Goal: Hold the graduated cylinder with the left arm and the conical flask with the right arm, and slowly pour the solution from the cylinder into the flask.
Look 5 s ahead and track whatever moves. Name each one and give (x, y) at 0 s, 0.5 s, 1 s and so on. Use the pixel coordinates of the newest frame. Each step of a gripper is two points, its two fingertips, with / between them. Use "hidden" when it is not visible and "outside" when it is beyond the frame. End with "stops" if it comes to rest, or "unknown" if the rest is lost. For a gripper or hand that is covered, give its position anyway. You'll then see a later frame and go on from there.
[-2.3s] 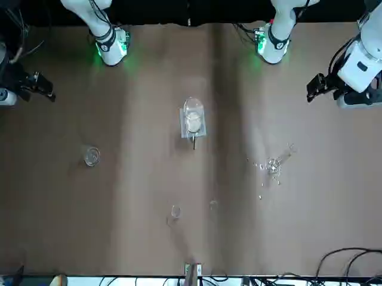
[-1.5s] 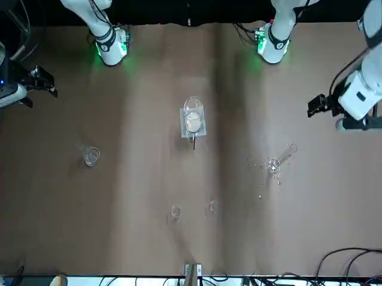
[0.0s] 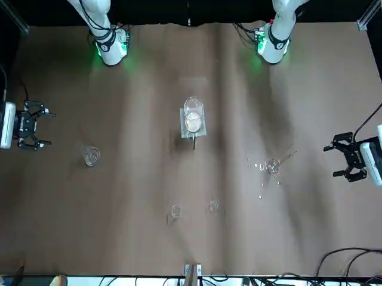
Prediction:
left gripper: (56, 116)/(51, 143) (58, 119)/(57, 146) (66, 122)/(65, 147) (69, 123)/(69, 148) (73, 126)/(72, 150) (77, 129)/(76, 152) (81, 130)/(80, 153) (84, 130)/(83, 153) (86, 131)/(84, 153) (86, 133)/(84, 154) (87, 135)/(84, 155)
right gripper: (324, 150)/(333, 175) (318, 145)/(322, 173) (311, 144)/(313, 173) (304, 149)/(306, 175) (299, 147)/(301, 173) (293, 147)/(294, 172) (287, 149)/(287, 173) (283, 149)/(283, 171) (280, 151)/(281, 169) (280, 153)/(280, 166) (280, 155)/(280, 165)

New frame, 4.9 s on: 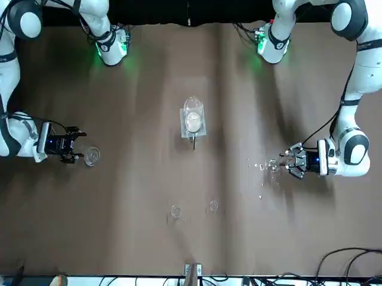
clear glass graduated cylinder: (282, 158) (283, 159) (282, 160) (271, 156) (263, 150) (249, 142) (235, 134) (228, 127) (224, 124) (222, 121) (221, 120)
clear glass conical flask: (90, 155) (90, 155) (90, 155) (90, 155) (90, 155) (90, 155) (89, 155) (86, 157) (80, 160) (72, 157) (69, 153)
left gripper: (87, 135)/(84, 155) (87, 135)/(84, 155) (87, 135)/(85, 155) (88, 137)/(85, 156) (88, 138)/(85, 155) (87, 141)/(85, 154) (87, 143)/(85, 153) (84, 145)/(83, 155) (80, 147)/(79, 156) (73, 142)/(73, 152) (71, 138)/(71, 150)
right gripper: (279, 155)/(279, 164) (281, 156)/(280, 166) (281, 157)/(280, 167) (268, 150)/(266, 160) (265, 141)/(258, 153) (248, 133)/(242, 144) (233, 125)/(228, 136) (227, 121)/(224, 133) (221, 117)/(218, 129) (218, 115)/(215, 127) (215, 113)/(212, 125)

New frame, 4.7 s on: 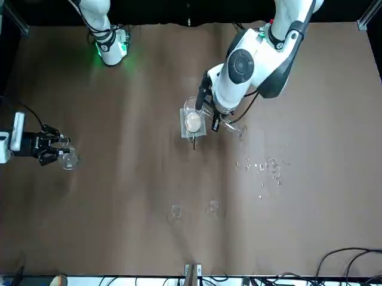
clear glass graduated cylinder: (221, 120) (220, 120) (219, 120) (220, 120) (220, 120) (220, 120) (220, 120) (220, 120) (222, 119) (224, 118) (231, 121)
clear glass conical flask: (68, 155) (70, 151) (79, 148) (92, 147) (102, 136) (107, 118) (112, 107) (118, 101) (119, 100) (120, 99) (126, 93)
left gripper: (70, 140)/(70, 151) (72, 136)/(73, 149) (81, 131)/(83, 145) (96, 131)/(98, 145) (108, 122)/(110, 136) (116, 106)/(117, 120) (122, 98)/(122, 113) (130, 94)/(130, 108) (132, 92)/(133, 106) (133, 89)/(135, 104) (142, 86)/(142, 99)
right gripper: (216, 114)/(213, 126) (215, 113)/(212, 125) (211, 112)/(208, 124) (211, 112)/(208, 123) (210, 112)/(207, 122) (210, 111)/(207, 122) (210, 111)/(207, 122) (210, 111)/(207, 120) (215, 111)/(212, 122) (220, 112)/(218, 123) (228, 114)/(226, 127)

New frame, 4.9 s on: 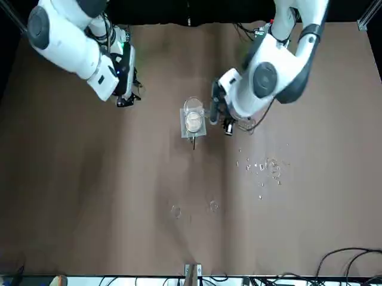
clear glass graduated cylinder: (229, 120) (244, 128) (260, 139) (275, 150) (280, 153) (282, 155) stops
clear glass conical flask: (125, 94) (138, 90) (147, 93) (156, 97) (163, 103) (167, 106) (170, 106) (171, 106) stops
left gripper: (141, 86)/(141, 99) (152, 87)/(152, 97) (161, 89)/(161, 99) (171, 92)/(169, 103) (177, 98)/(176, 109) (181, 101)/(180, 112) (184, 102)/(183, 112) (185, 103)/(184, 113) stops
right gripper: (227, 114)/(225, 126) (235, 119)/(233, 131) (254, 130)/(252, 143) (273, 142)/(271, 154) (277, 147)/(276, 157) (279, 149)/(278, 159) (279, 150)/(279, 160) (280, 150)/(279, 162) (288, 148)/(287, 166) (298, 144)/(298, 170) (289, 138)/(291, 166)

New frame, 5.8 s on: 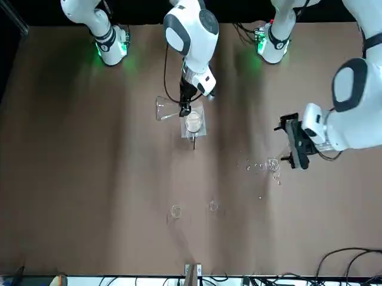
clear glass conical flask: (173, 108) (171, 108) (172, 104) (139, 118) (107, 134) (81, 160) (78, 165) (83, 161) (86, 158) stops
left gripper: (187, 105)/(186, 115) (185, 105)/(184, 115) (186, 101)/(185, 111) (155, 116)/(154, 128) (123, 131)/(122, 145) (89, 146)/(91, 161) (81, 154)/(80, 167) (82, 150)/(81, 161) (83, 146)/(82, 159) (84, 143)/(82, 161) (71, 142)/(67, 164)
right gripper: (274, 129)/(281, 159) (271, 132)/(290, 152) (280, 132)/(303, 142) (291, 119)/(316, 124) (302, 108)/(328, 107) (306, 106)/(332, 102) (314, 95)/(341, 92) (312, 97)/(338, 95) stops

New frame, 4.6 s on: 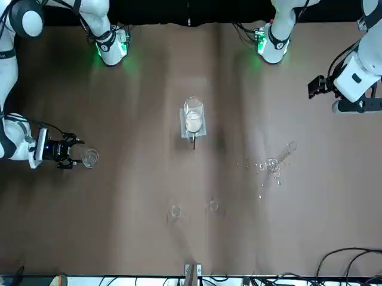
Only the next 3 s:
left gripper: (85, 142)/(82, 161) (68, 141)/(63, 164) (67, 139)/(59, 162) (68, 136)/(57, 159) (67, 128)/(52, 148) (64, 106)/(43, 118) (67, 91)/(44, 96)

